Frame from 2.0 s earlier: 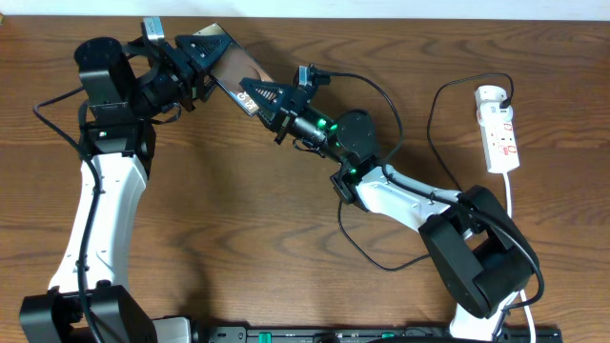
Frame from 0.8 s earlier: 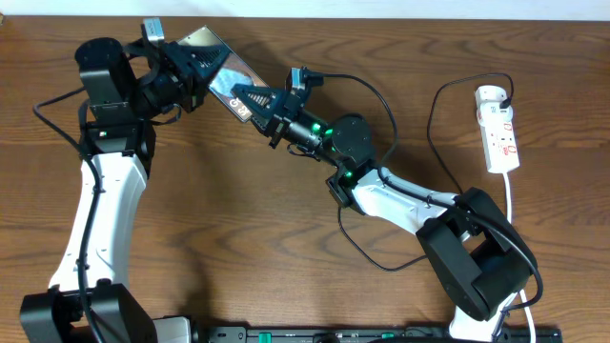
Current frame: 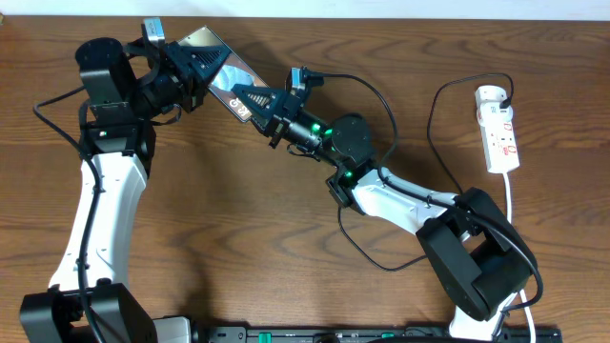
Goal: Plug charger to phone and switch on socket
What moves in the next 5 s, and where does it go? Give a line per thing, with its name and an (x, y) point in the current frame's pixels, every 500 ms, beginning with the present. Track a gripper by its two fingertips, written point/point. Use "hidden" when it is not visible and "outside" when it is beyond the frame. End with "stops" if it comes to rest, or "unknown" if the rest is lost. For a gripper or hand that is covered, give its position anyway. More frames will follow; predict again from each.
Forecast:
Galaxy smartphone: (224, 73) (224, 73) (220, 73) (199, 74) (177, 75) (191, 84) (204, 93) (219, 99) (235, 106) (247, 111) (247, 111)
robot's left gripper: (227, 52)/(227, 51) (227, 52)/(227, 50) (227, 51)/(227, 50) (209, 50)/(209, 48) (179, 56)/(179, 55) (199, 71)/(199, 70) (214, 73)/(214, 72) (251, 91)/(251, 90) (258, 92)/(258, 91) stops
robot's right gripper: (235, 92)/(235, 92) (235, 88)/(232, 100) (237, 80)/(228, 110) (237, 81)/(232, 111) (248, 80)/(249, 106) (266, 106)/(281, 129) (288, 141)/(324, 158) (308, 160)/(351, 170) (318, 163)/(361, 171) (320, 162)/(364, 170) (329, 180)/(364, 189)

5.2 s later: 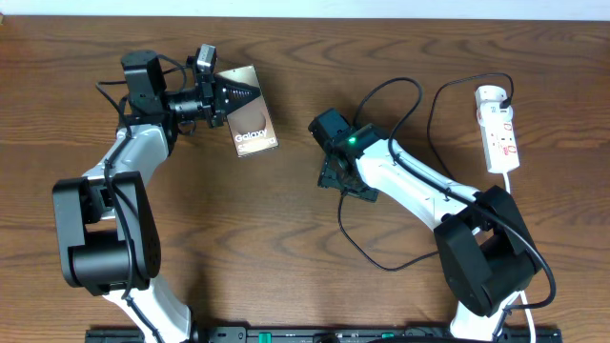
robot's right gripper: (332, 181)/(363, 190) (330, 186)/(356, 195) (332, 187)/(355, 194) (334, 186)/(355, 194) (336, 187)/(357, 195) (341, 187)/(357, 194) (344, 189)/(354, 193) (346, 189)/(352, 192) (348, 191)/(348, 191) (349, 191)/(349, 191) (355, 183)/(355, 183)

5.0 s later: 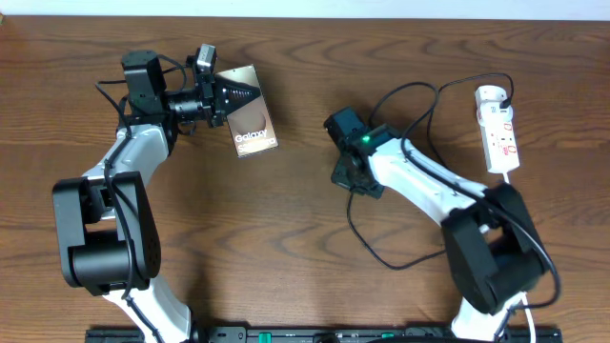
Galaxy smartphone: (247, 111) (247, 111) (247, 111) (240, 109) (237, 108) (233, 100) (220, 97) (219, 91) (218, 88) (217, 84) (215, 81)
black charging cable: (432, 182) (425, 174) (415, 170) (409, 170) (396, 167) (390, 163) (385, 163) (388, 159) stops
robot's left gripper: (258, 93)/(258, 92) (258, 93)/(258, 92) (258, 93)/(258, 92) (252, 91)/(252, 90) (248, 89)/(248, 88) (242, 81)/(242, 80) (230, 78)/(229, 78) (227, 71)/(227, 70) (226, 68)/(226, 67) (224, 62)/(224, 61) (224, 60)/(223, 60)
robot's right gripper: (355, 183)/(355, 183) (342, 157)/(342, 157) (306, 168)/(306, 168) (292, 177)/(292, 177) (266, 182)/(266, 182) (257, 173)/(257, 173) (245, 173)/(245, 173) (256, 152)/(256, 152) (253, 147)/(253, 147) stops

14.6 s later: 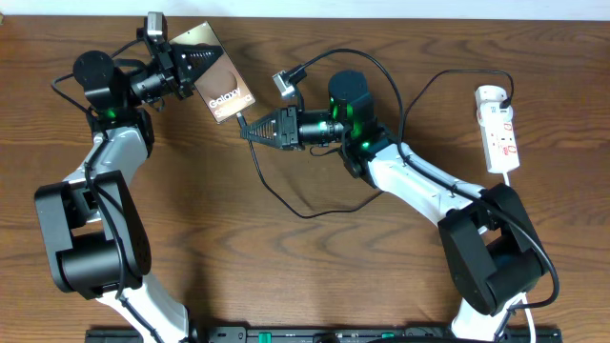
Galaxy smartphone: (212, 72) (213, 75) (213, 76) (215, 77) (218, 77) (221, 75) (221, 76) (222, 77) (225, 80) stops
robot's left gripper: (221, 52)/(221, 52) (222, 56)/(222, 55) (223, 57)/(223, 57) (228, 59)/(228, 58) (228, 60)/(228, 59) (230, 62)/(230, 61) (230, 62)/(230, 61) (231, 64)/(230, 63) (233, 67)/(233, 66) stops
robot's right gripper: (243, 132)/(243, 132) (242, 135)/(242, 135) (242, 136)/(242, 136) (242, 138)/(242, 138) (243, 139)/(243, 139) (250, 135)/(250, 135) (250, 135)/(250, 135) (250, 138)/(250, 138) (252, 143)/(252, 143) stops

